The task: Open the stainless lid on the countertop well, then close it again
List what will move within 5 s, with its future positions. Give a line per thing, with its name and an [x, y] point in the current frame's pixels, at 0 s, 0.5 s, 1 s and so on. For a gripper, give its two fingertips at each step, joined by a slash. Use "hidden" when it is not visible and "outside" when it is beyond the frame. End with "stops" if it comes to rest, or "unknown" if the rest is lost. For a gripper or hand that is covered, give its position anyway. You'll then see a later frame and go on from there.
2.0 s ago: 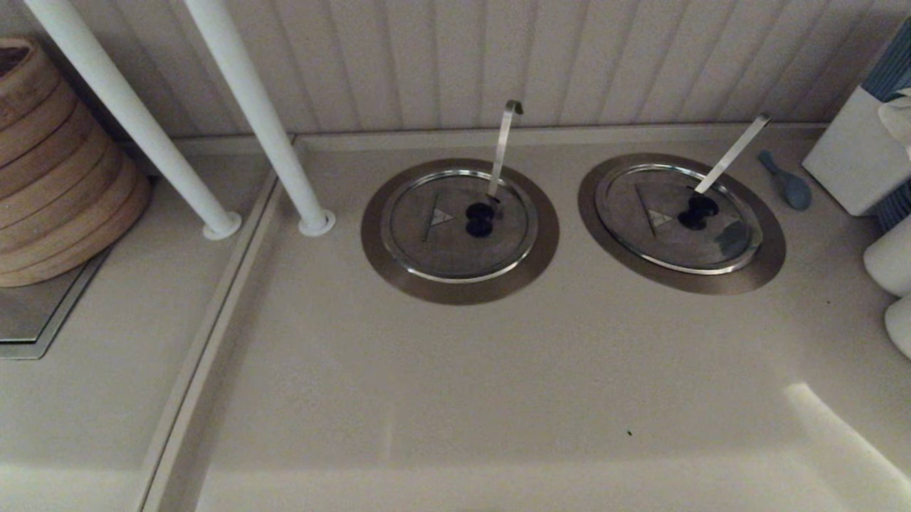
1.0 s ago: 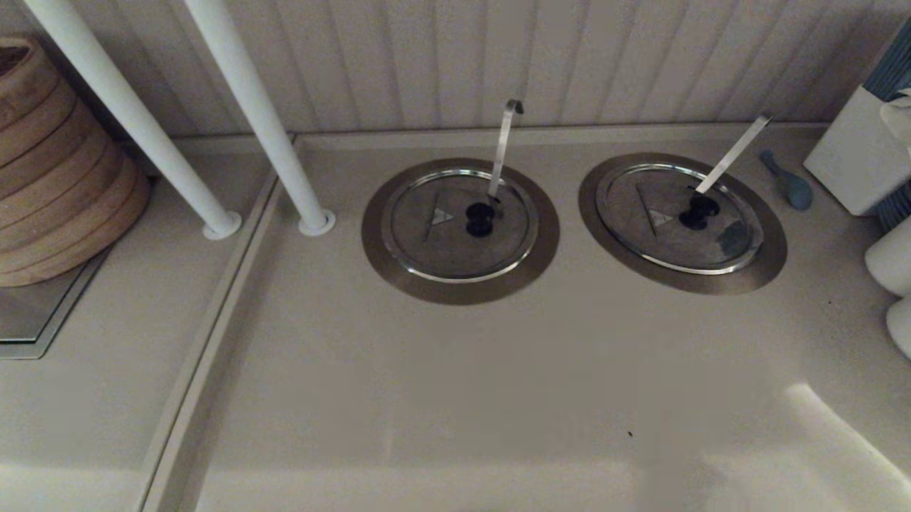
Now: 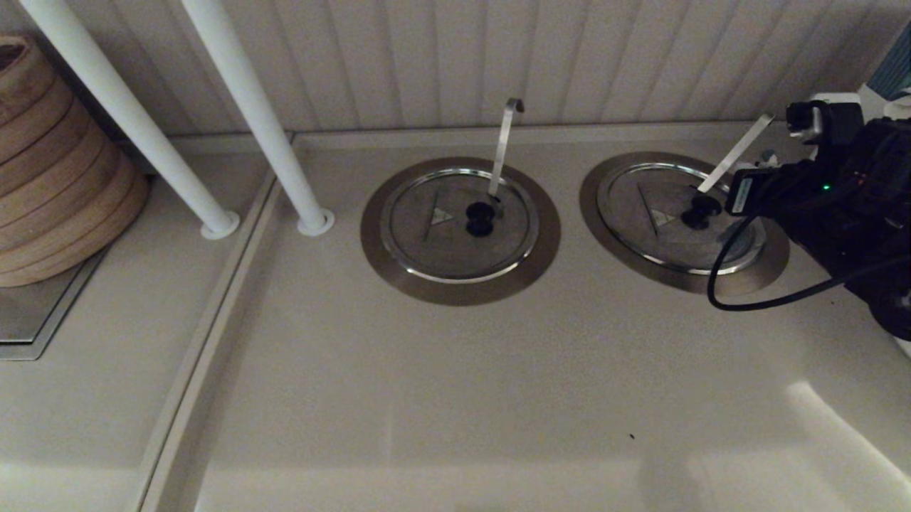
robot's right gripper: [744, 168]/[759, 168] [721, 187]/[773, 188] [698, 189]/[749, 198] [695, 196]/[742, 207] [688, 196]/[733, 208] [672, 188]/[716, 201] [669, 190]/[714, 203] [669, 191]/[713, 203] [666, 183]/[709, 197] [665, 174]/[708, 189] [657, 168]/[701, 183]

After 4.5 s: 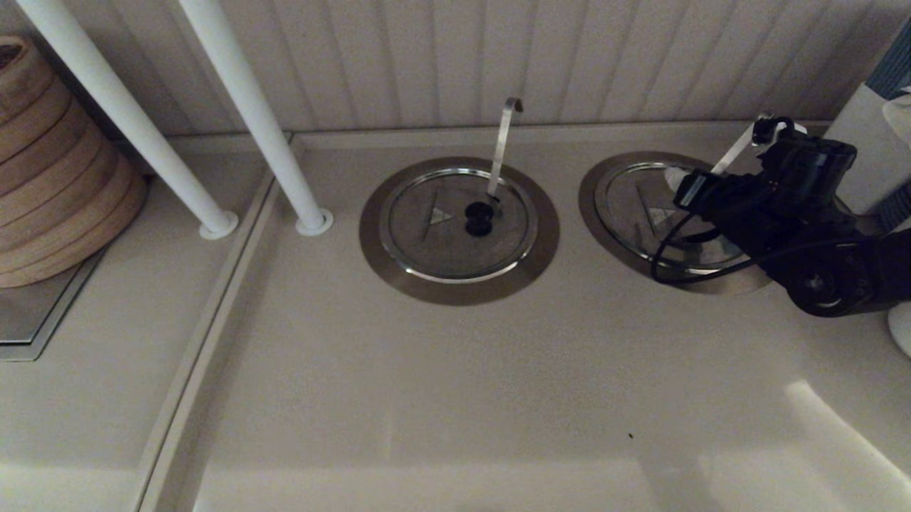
robot's right gripper: [664, 174]/[708, 189] [656, 168]/[700, 183] [643, 169]/[688, 183] [627, 177]/[672, 190] [626, 174]/[672, 187] [687, 175]/[741, 183] [687, 184]/[739, 193] [677, 199]/[727, 207] [664, 194]/[710, 206] [658, 186]/[705, 198] [663, 175]/[711, 188]

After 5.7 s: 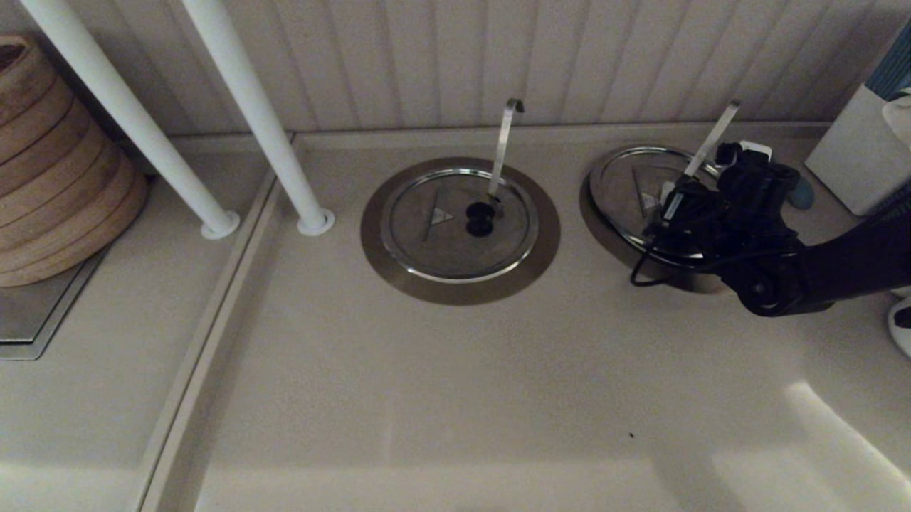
steel ladle with hooked handle: [695, 165] [708, 171] [710, 172] stops
robot's right gripper: [668, 193]/[714, 204] [665, 219]/[714, 224] [668, 216]/[717, 223] [669, 200]/[717, 210] [665, 193]/[712, 205] [666, 183]/[713, 197] [668, 173]/[715, 188] [662, 166]/[709, 180] [663, 157]/[711, 173] [662, 151]/[711, 166] [654, 154]/[703, 169]

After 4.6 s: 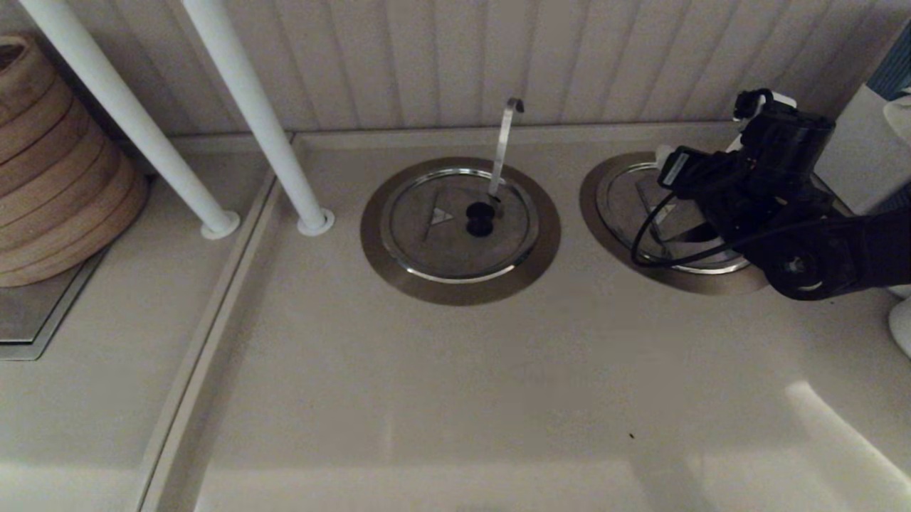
robot's right gripper: [662, 150]/[710, 166] [652, 153]/[701, 168] [639, 155]/[689, 170] [625, 157]/[675, 171] [607, 163]/[658, 177] [590, 153]/[643, 168] [670, 117]/[730, 130] [687, 156]/[744, 161] [734, 134]/[793, 139] [735, 141]/[789, 152] [711, 149]/[762, 162]

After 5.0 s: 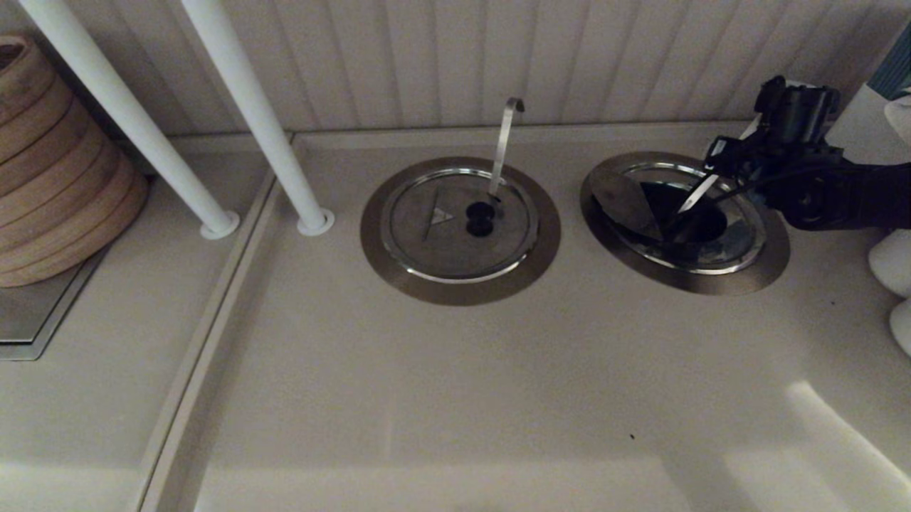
steel ladle with hooked handle: [715, 174] [712, 176] [711, 178] [718, 179] [737, 165] [748, 133] [745, 147] [740, 159] [737, 156] [731, 153] [724, 148]
robot's right gripper: [711, 149]/[762, 162] [701, 161]/[748, 174] [709, 162]/[742, 171] [723, 163]/[724, 163] [724, 146]/[726, 147] [744, 108]/[746, 109] [737, 111]/[739, 111] [753, 129]/[754, 129] [735, 120]/[737, 121] [749, 132]/[751, 132] [743, 122]/[744, 122]

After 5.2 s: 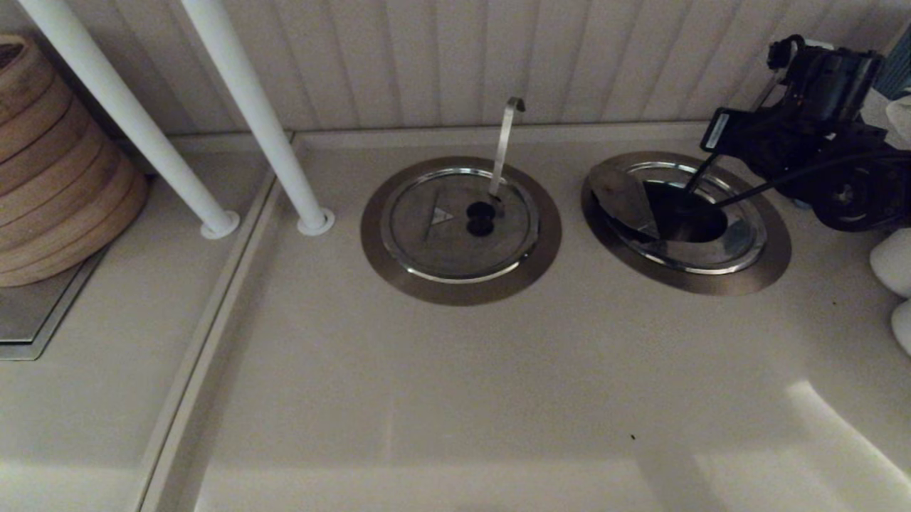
steel ladle with hooked handle: [722, 146] [731, 158] [732, 165] [722, 168] [713, 168] [711, 171] [708, 175] stops
robot's right gripper: [735, 123]/[737, 123] [732, 135]/[734, 135] [735, 142]/[737, 142] [729, 145]/[731, 145] [703, 146]/[747, 152] [686, 146]/[743, 156] [671, 144]/[734, 154] [680, 157]/[749, 163] [689, 157]/[764, 160] [679, 143]/[765, 137] [624, 249]/[696, 202]

